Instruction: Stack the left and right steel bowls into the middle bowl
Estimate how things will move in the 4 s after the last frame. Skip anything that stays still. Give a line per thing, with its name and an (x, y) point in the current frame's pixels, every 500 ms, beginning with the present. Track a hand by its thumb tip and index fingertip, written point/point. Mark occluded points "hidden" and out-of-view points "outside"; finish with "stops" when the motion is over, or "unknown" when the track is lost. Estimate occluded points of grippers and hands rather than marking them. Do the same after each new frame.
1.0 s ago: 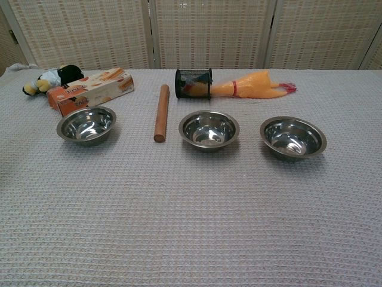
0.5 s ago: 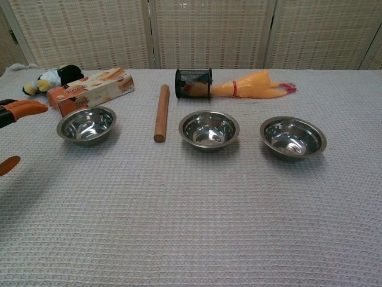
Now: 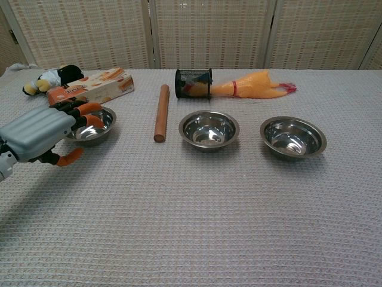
steel bowl: (87, 126) (95, 125) (147, 108) (196, 113) (205, 129) stops
steel bowl: (293, 138) (293, 138) (293, 138) (293, 138) (293, 138) (293, 138) (293, 139) (270, 105) (216, 121)
left robot hand: (81, 150)/(102, 126) (84, 140)/(85, 135) (131, 117)/(133, 114) (175, 123)/(186, 108) (166, 138)/(190, 97) (143, 139)/(169, 90) outside outside outside
right robot hand: outside outside outside outside outside outside (290, 160)/(290, 153) (269, 132)/(271, 127) (225, 139)/(214, 116)

